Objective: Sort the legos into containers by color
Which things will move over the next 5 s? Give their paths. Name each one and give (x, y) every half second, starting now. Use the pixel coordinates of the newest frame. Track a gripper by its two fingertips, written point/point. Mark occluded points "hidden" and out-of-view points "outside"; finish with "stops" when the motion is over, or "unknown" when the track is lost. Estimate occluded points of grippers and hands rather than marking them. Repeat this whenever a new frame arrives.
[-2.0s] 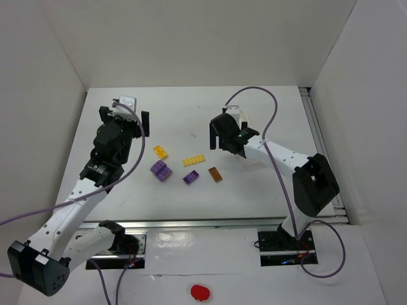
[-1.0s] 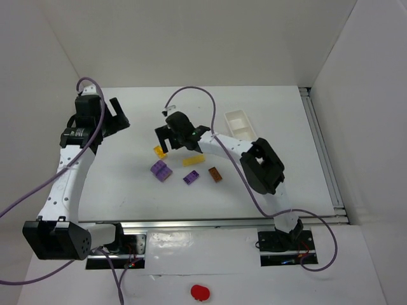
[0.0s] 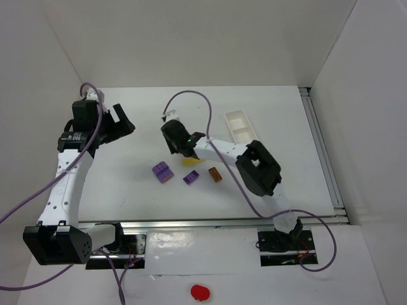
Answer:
long yellow lego plate: (194, 160) (194, 160) (194, 160) (194, 160) (194, 160) (194, 160) (193, 156) (201, 155) (216, 126) hidden hidden
robot's left gripper: (113, 134)/(133, 126) (122, 138)/(142, 131) (127, 140)/(147, 134) (130, 138)/(150, 133) (121, 134)/(142, 128) (120, 134)/(141, 128) (120, 134)/(141, 128) (120, 135)/(141, 129) (120, 135)/(141, 129) stops
robot's right gripper: (174, 145)/(180, 142) (226, 105)/(233, 106) (235, 109)/(247, 112) (233, 113)/(244, 114) (193, 144)/(210, 139) (194, 165)/(209, 153) (188, 155)/(202, 145) (194, 151)/(199, 148) (217, 112)/(223, 111) (239, 97)/(245, 98) (234, 101)/(247, 102)

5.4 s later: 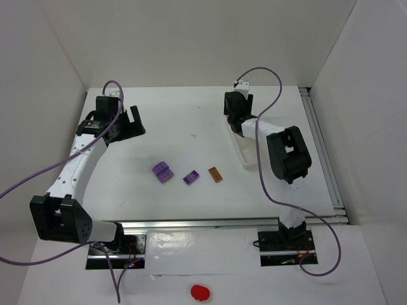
brown lego plate: (216, 174) (216, 174) (216, 174) hidden hidden hidden (241, 138) stops
robot's left gripper: (122, 136)/(143, 130) (122, 135)/(142, 129) (123, 134)/(144, 128) (123, 134)/(143, 128) (122, 134)/(143, 129) (122, 134)/(143, 128) (123, 134)/(144, 128) (157, 151)/(176, 152) (138, 143)/(158, 141) stops
robot's right gripper: (232, 105)/(246, 107) (204, 138)/(222, 135) (209, 177)/(224, 170) (215, 170)/(221, 167) (242, 128)/(249, 129) (238, 128)/(254, 131) (219, 134)/(235, 134) (204, 167)/(223, 163) (190, 185)/(206, 173) (181, 182)/(197, 170) (180, 181)/(194, 172)

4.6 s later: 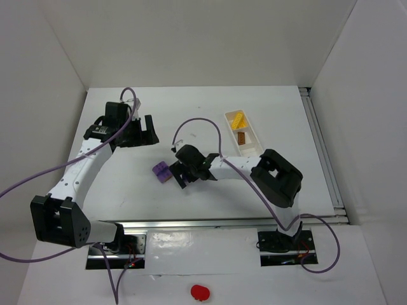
flat purple lego brick: (189, 178) (199, 183) (203, 185) (203, 185) (203, 185) hidden hidden (249, 156) (249, 156) (249, 156) hidden
robot's left gripper: (137, 142)/(157, 140) (137, 142)/(157, 140) (137, 142)/(157, 140) (138, 143)/(158, 140) (138, 143)/(158, 140) (138, 143)/(158, 140) (138, 143)/(158, 141) (138, 144)/(158, 141) (133, 146)/(153, 143) (132, 158)/(152, 151) (121, 152)/(140, 141)
robot's right gripper: (181, 182)/(196, 170) (181, 180)/(194, 172) (190, 156)/(207, 150) (194, 179)/(213, 172) (195, 186)/(214, 179) (204, 178)/(218, 174) (248, 138)/(263, 141) (247, 139)/(265, 142) (185, 163)/(203, 156) (175, 171)/(190, 161) (158, 171)/(170, 156)

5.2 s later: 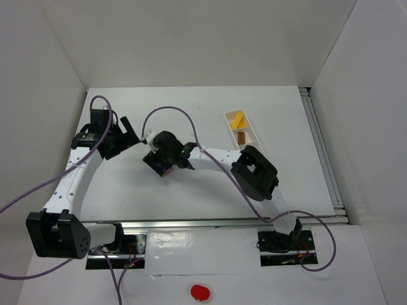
rounded purple lego brick: hidden hidden hidden hidden (204, 149) (207, 147) (206, 151) (203, 147) (203, 147) (206, 145) (211, 143)
rounded purple lego brick: (165, 170) (173, 159) (192, 155) (201, 159) (203, 155) (203, 152) (201, 155) (197, 150) (197, 150) (199, 148) (203, 147)
brown lego plate: (165, 170) (173, 159) (192, 155) (201, 158) (203, 155) (203, 152) (203, 154) (199, 149) (199, 149) hidden hidden
robot's left gripper: (119, 152)/(138, 141) (118, 152)/(138, 141) (121, 151)/(140, 141) (123, 151)/(142, 142) (124, 151)/(143, 142) (124, 151)/(143, 142) (142, 148)/(159, 141) (185, 161)/(194, 154) (193, 159)/(201, 154) (198, 154)/(201, 152) (200, 153)/(204, 150)
robot's right gripper: (156, 169)/(167, 154) (165, 155)/(178, 147) (192, 157)/(212, 159) (196, 155)/(214, 148) (202, 149)/(212, 142) (203, 145)/(209, 142) (205, 149)/(211, 146) (201, 145)/(208, 143) (200, 145)/(207, 144) (203, 144)/(210, 142) (208, 143)/(216, 141)

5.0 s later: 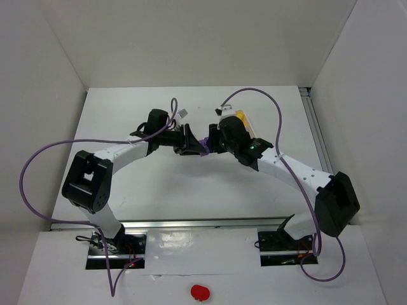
rounded purple lego brick: (211, 144) (223, 137) hidden hidden (257, 156) (257, 156) (258, 156) (258, 156) (258, 156) hidden hidden
rounded purple lego brick: (203, 147) (195, 148) (196, 148) (198, 148) (201, 148) (203, 147) (201, 147) (201, 147) (207, 143) stops
brown lego plate: hidden (197, 147) (199, 148) (200, 148) (206, 147) (209, 147) (208, 147) (207, 147) (212, 143) stops
robot's right gripper: (208, 143)/(216, 141) (235, 136)/(243, 138) (252, 147)/(259, 149) (250, 146)/(264, 150) (231, 145)/(238, 145) (219, 138)/(229, 137) (213, 147)/(218, 145) (210, 146)/(211, 146) (215, 143)/(217, 143) stops

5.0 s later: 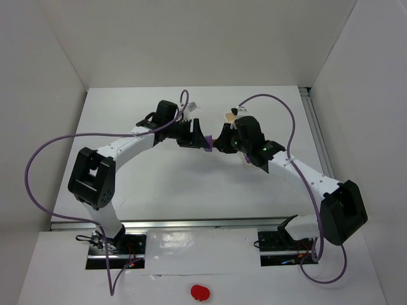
rounded purple lego brick: (208, 144) (208, 144) (201, 142) (195, 141) (193, 142) (203, 140) (226, 135) (249, 139) (252, 150) stops
brown lego plate: (213, 144) (213, 144) (231, 140) (245, 134) (244, 131) (249, 138) (246, 140) (246, 140) hidden hidden (246, 140)
robot's left gripper: (200, 147)/(209, 146) (206, 147)/(210, 147) (196, 144)/(200, 143) (192, 145)/(196, 145) (191, 145)/(195, 144) (192, 145)/(196, 144) (223, 138)/(227, 138) (247, 140)/(252, 140) (246, 148)/(256, 148) (245, 144)/(257, 145) (192, 112)/(206, 112)
robot's right gripper: (214, 144)/(217, 144) (214, 144)/(217, 144) (229, 139)/(232, 140) (251, 131)/(254, 132) (247, 128)/(251, 130) (246, 122)/(254, 125) (261, 122)/(272, 129) (292, 140)/(303, 152) (295, 145)/(307, 157) (291, 142)/(308, 159) (276, 144)/(294, 158)

